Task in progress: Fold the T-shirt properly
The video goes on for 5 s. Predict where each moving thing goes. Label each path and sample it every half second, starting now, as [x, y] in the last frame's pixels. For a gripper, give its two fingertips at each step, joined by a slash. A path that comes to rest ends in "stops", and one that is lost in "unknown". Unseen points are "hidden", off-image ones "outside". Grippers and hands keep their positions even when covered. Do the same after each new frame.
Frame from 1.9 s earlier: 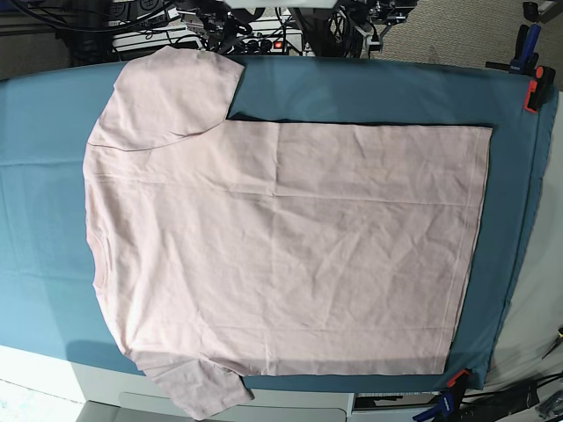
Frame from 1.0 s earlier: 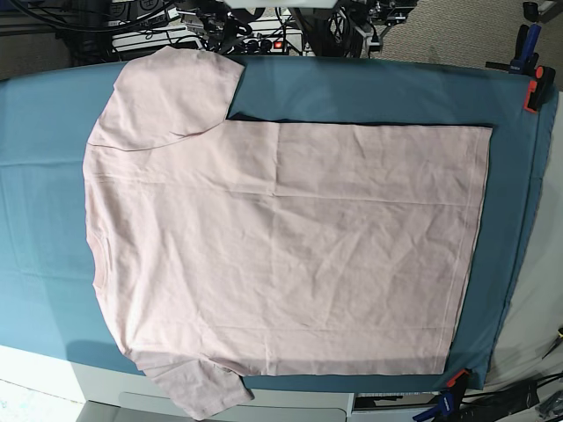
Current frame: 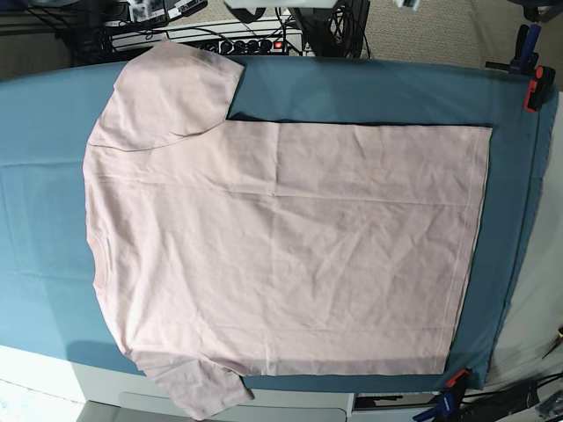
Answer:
robot's left gripper: outside [451, 14]/[448, 12] [447, 65]/[444, 62] [455, 66]/[450, 63] [463, 83]/[442, 66] [462, 82]/[442, 66] [470, 87]/[449, 73] [499, 113]/[479, 107] [508, 153]/[492, 155] [497, 149]/[487, 154] [483, 141]/[473, 144]
robot's right gripper: outside [57, 63]/[57, 63] [62, 77]/[62, 76] [99, 91]/[93, 84] [119, 102]/[110, 94] [118, 93]/[109, 84] [146, 100]/[140, 92] [156, 89]/[156, 89] stops

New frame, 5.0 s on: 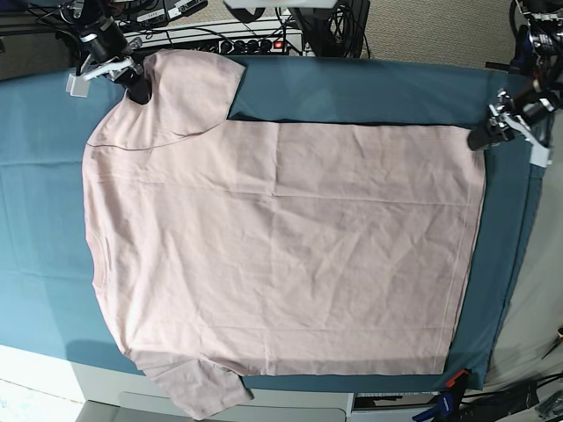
pale pink T-shirt: [271, 236] [272, 236] [278, 219] [275, 188] [271, 171] [269, 160] [269, 172] [268, 190] [269, 201] [269, 207] [269, 207]
robot's left gripper: [483, 141]/[473, 144] [465, 138]/[464, 138] [473, 110]/[472, 110] [464, 64]/[463, 64] [453, 32]/[452, 31] [449, 21]/[448, 20] [457, 84]/[456, 83] [423, 129]/[422, 128] [445, 167]/[443, 166] [447, 169]/[445, 169] [479, 188]/[449, 176]
robot's right gripper: [157, 89]/[156, 89] [158, 85]/[158, 85] [150, 70]/[149, 70] [125, 26]/[124, 26] [127, 7]/[127, 6] outside [115, 53]/[114, 53] [92, 138]/[91, 138] [120, 161]/[119, 161] [114, 194]/[113, 194] [122, 196]/[97, 193]

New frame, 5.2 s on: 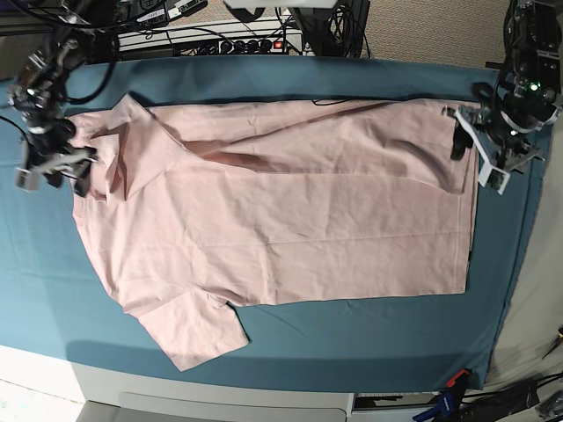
pale pink T-shirt: [268, 207] [268, 207] [268, 207] [268, 207] [267, 206] [268, 201] [268, 196] [267, 185] [266, 171] stops
robot's left gripper: [485, 174]/[456, 162] [476, 152]/[449, 138] [510, 133]/[483, 126] [501, 118]/[476, 113] [494, 121]/[471, 119] [481, 117]/[461, 113] [472, 104]/[471, 104] [487, 79]/[486, 79] [494, 81]/[479, 78] [495, 81]/[479, 78] [524, 104]/[506, 99]
robot's right gripper: [93, 186]/[70, 180] [61, 159]/[41, 149] [70, 126]/[51, 116] [87, 139]/[75, 128] [85, 130]/[84, 129] [85, 130]/[84, 129] [93, 119]/[92, 118] [75, 92]/[74, 92] [79, 96]/[67, 89] [79, 104]/[65, 103] [74, 102]/[52, 105]

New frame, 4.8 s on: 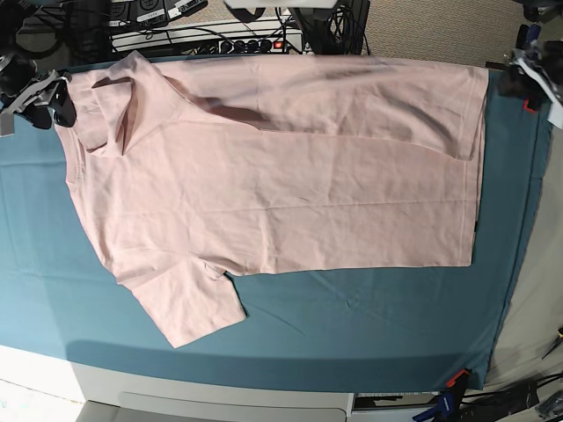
robot's left gripper: [520, 99]/[503, 96] [512, 116]/[493, 107] [512, 116]/[492, 107] [512, 116]/[492, 107] [512, 116]/[492, 107] [512, 116]/[492, 107] [512, 116]/[493, 107] [512, 116]/[492, 107] [512, 117]/[493, 108] [495, 185]/[475, 177] [504, 269]/[490, 274]
robot's right gripper: [75, 113]/[54, 116] [94, 91]/[73, 93] [117, 80]/[98, 80] [126, 84]/[124, 84] [130, 83]/[129, 83] [133, 92]/[126, 92] [133, 104]/[132, 104] [125, 179]/[110, 180] [117, 186]/[102, 186] [110, 217]/[90, 218] [134, 270]/[118, 266]

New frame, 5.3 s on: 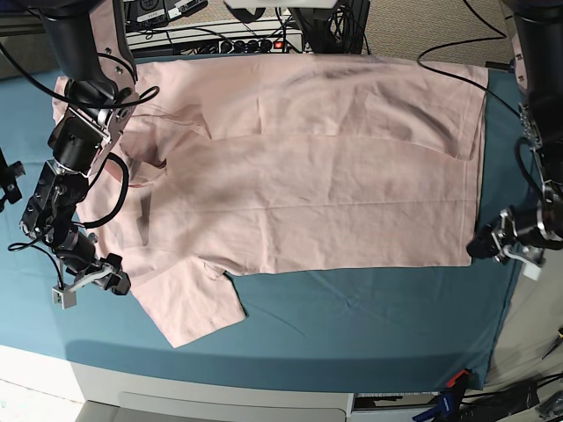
pale pink T-shirt: [266, 171] [266, 171] [266, 171] [266, 171] [266, 171] [267, 171] [267, 171] [267, 171] [265, 159] [263, 147] [261, 136]
robot's left gripper: [483, 248]/[474, 259] [441, 255]/[440, 255] [444, 256]/[443, 256] [445, 256]/[444, 256] [446, 258]/[446, 259] [449, 260]/[449, 260] [445, 260]/[445, 261] [445, 260]/[445, 261] [451, 258]/[451, 259] [469, 223]/[468, 223] [471, 189]/[470, 190]
robot's right gripper: [132, 283]/[116, 277] [117, 279]/[101, 272] [99, 276]/[85, 262] [139, 279]/[124, 266] [120, 287]/[120, 287] [101, 252]/[85, 243] [131, 267]/[118, 257] [130, 257]/[128, 256] [103, 243]/[101, 242] [115, 229]/[114, 229] [111, 180]/[110, 180]

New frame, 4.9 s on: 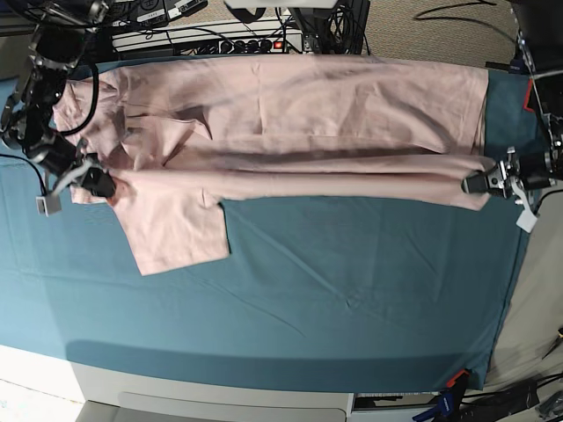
pale pink T-shirt: [261, 137] [261, 130] [260, 127] [260, 127] [260, 127] [260, 127] [260, 127] [261, 126] [263, 124] [266, 121] [268, 120]
robot's left gripper: [469, 195]/[469, 195] [476, 182]/[476, 182] [475, 166]/[474, 166] [492, 170]/[483, 171] [495, 205]/[484, 199] stops
robot's right gripper: [116, 187]/[115, 187] [99, 170]/[98, 170] [102, 156]/[101, 156] [108, 167]/[96, 167] [129, 236]/[120, 230] [149, 232]/[139, 225] [136, 234]/[124, 227] [160, 230]/[148, 223] [171, 241]/[170, 241] [182, 163]/[181, 164] [223, 107]/[222, 108]

